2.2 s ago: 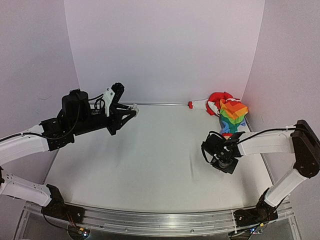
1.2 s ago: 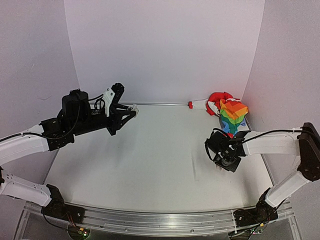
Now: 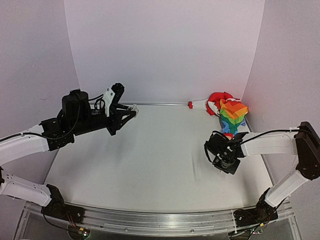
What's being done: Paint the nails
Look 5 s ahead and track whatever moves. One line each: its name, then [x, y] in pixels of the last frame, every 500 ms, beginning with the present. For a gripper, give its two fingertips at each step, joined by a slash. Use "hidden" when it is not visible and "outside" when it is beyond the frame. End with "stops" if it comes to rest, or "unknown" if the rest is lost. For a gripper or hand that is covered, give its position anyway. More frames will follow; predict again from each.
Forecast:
clear nail polish bottle: [134, 110] [134, 110] [134, 110] [134, 110] [134, 110] [134, 110] [134, 110] [134, 111] [138, 120] [144, 136] [145, 139]
white nail polish brush cap: hidden hidden hidden hidden hidden hidden hidden hidden hidden [157, 121] [151, 125]
left gripper: [135, 113]/[133, 109] [135, 113]/[133, 109] [135, 113]/[133, 109] [135, 113]/[133, 109] [135, 113]/[133, 109] [135, 113]/[133, 109] [135, 113]/[133, 109] [136, 114]/[133, 109] [140, 122]/[137, 117] [145, 138]/[143, 132] [146, 142]/[144, 136]
right gripper: [219, 164]/[222, 164] [220, 161]/[223, 162] [219, 160]/[222, 161] [219, 160]/[222, 161] [219, 161]/[222, 162] [220, 163]/[223, 164] [220, 163]/[223, 164] [223, 160]/[226, 161] [206, 147]/[208, 147] [161, 123]/[162, 121] [149, 123]/[150, 121]

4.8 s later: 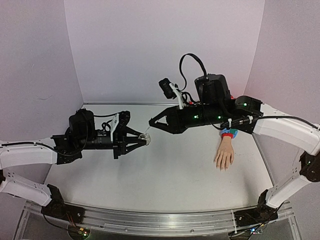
clear nail polish bottle: [145, 140] [145, 139] [145, 139] [145, 139] [145, 139] [145, 148] [141, 137] [140, 131] [144, 138] [146, 148] [146, 152]
white nail polish brush cap: [151, 125] [152, 126] [152, 127] [152, 128] [150, 131] [148, 140] [145, 130] [143, 123] [145, 128] [147, 139] [147, 143]
left gripper: [146, 143]/[144, 136] [146, 142]/[144, 136] [146, 142]/[144, 136] [146, 142]/[144, 135] [146, 142]/[144, 136] [145, 150]/[143, 144] [144, 139]/[140, 134] [143, 132]/[139, 127] [145, 138]/[142, 133] [146, 149]/[144, 143] [145, 153]/[144, 147]
right gripper: [149, 123]/[150, 121] [150, 124]/[150, 122] [150, 125]/[151, 122] [150, 127]/[150, 125] [146, 131]/[146, 129] [145, 141]/[145, 139] [142, 132]/[143, 129] [147, 129]/[150, 125] [152, 136]/[157, 129] [147, 140]/[150, 132] [143, 138]/[144, 133]

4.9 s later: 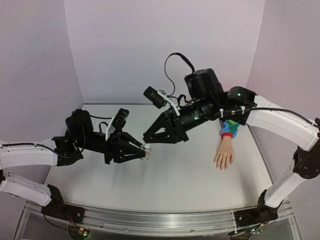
clear nail polish bottle: [146, 153] [145, 144] [143, 131] [142, 132] [145, 150] [145, 149] [142, 129] [143, 143] [145, 155] [144, 148] [143, 134]
white nail polish brush cap: [147, 143] [146, 135] [144, 123] [143, 123] [147, 139] [149, 140] hidden hidden [148, 144] [147, 137] [146, 124]
left gripper: [145, 154]/[144, 148] [145, 145]/[143, 139] [144, 132]/[141, 128] [143, 133]/[139, 128] [145, 150]/[143, 144] [145, 149]/[143, 143] [146, 128]/[142, 124] [145, 143]/[143, 137] [144, 156]/[143, 149] [144, 147]/[142, 142] [145, 134]/[141, 129]
right gripper: [143, 140]/[144, 134] [142, 130]/[144, 126] [144, 122]/[148, 119] [149, 130]/[155, 124] [145, 141]/[149, 133] [140, 137]/[141, 133] [142, 118]/[145, 117] [144, 133]/[148, 128] [143, 145]/[147, 138] [136, 136]/[139, 133] [138, 124]/[142, 120]

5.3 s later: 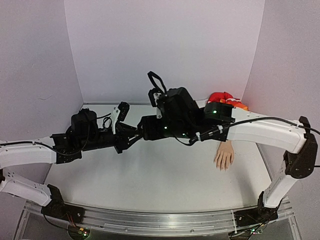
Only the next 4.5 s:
clear nail polish bottle: [141, 134] [143, 151] [143, 151] [144, 143] [145, 149] [146, 156] [146, 159] hidden [143, 142] [143, 155]
white nail polish brush cap: hidden [144, 141] [145, 140] [145, 131] [146, 138] [147, 144] [148, 148] hidden hidden [145, 145]
left gripper: [143, 134]/[139, 129] [142, 153]/[141, 146] [143, 152]/[141, 146] [145, 144]/[142, 137] [145, 150]/[143, 143] [145, 156]/[143, 149] [147, 152]/[144, 145] [150, 134]/[147, 129] [146, 143]/[143, 138] [144, 157]/[142, 150]
right gripper: [138, 127]/[143, 121] [143, 136]/[146, 132] [135, 138]/[137, 133] [135, 128]/[138, 124] [136, 136]/[138, 131] [137, 144]/[139, 139] [139, 142]/[141, 137] [143, 126]/[146, 122] [142, 131]/[146, 127] [139, 143]/[145, 136]

